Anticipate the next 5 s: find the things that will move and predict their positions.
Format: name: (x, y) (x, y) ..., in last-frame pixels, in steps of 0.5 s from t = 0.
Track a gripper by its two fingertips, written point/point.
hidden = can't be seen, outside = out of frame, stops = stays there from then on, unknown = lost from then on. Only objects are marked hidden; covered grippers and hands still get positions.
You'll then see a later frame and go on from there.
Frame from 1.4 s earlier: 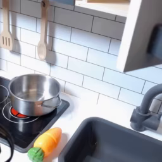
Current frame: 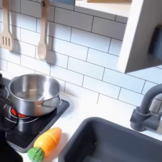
gripper: outside outside (9, 140)/(33, 148) (18, 136)/(40, 144) (19, 133)/(41, 141) (19, 133)/(41, 141) (22, 135)/(44, 144) (26, 138)/(46, 148) (31, 142)/(52, 151) (44, 141)/(65, 148) (45, 137)/(66, 144)

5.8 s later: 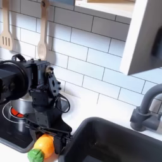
orange toy carrot: (44, 147) (42, 133) (40, 120) (43, 103) (40, 89) (33, 90) (31, 98) (33, 102) stops
stainless steel pot: (35, 95) (35, 95) (35, 95) (35, 95) (35, 95) (34, 97) (32, 100) stops
gripper: (47, 140)/(61, 145) (45, 133)/(60, 138) (43, 115)/(58, 118) (46, 99)/(60, 101) (43, 84)/(57, 85) (32, 81)/(45, 82) (28, 92)/(44, 94) (28, 89)/(47, 91) (31, 85)/(50, 86) (36, 92)/(55, 94) (31, 109)/(52, 114)

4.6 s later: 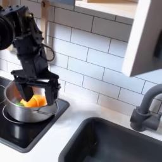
gripper: (35, 94)/(55, 97) (29, 114)/(50, 119) (7, 141)/(30, 150) outside outside stops

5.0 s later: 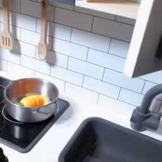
gripper: outside outside outside/(18, 152) (6, 109)/(27, 117) (17, 78)/(34, 84) (26, 57)/(28, 58) (21, 35)/(21, 35) (28, 22)/(28, 22) (32, 2)/(32, 2) outside outside

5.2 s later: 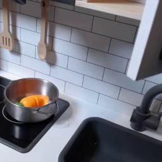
white cabinet door: (149, 42) (150, 43) (150, 44) (151, 45) (153, 50) (155, 56) (156, 59) (156, 60) stops
gripper: outside outside outside outside outside (32, 12)/(32, 12) (28, 39)/(28, 39) (21, 68)/(21, 68) (7, 100)/(7, 100) outside outside/(2, 122)

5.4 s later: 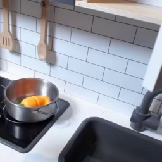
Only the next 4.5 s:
gripper: outside/(3, 123) outside outside/(3, 132) outside/(16, 138) (1, 134)/(25, 149) (2, 135)/(26, 151) (2, 135)/(26, 151) (8, 125)/(31, 139) (12, 104)/(33, 114) (15, 87)/(34, 95)

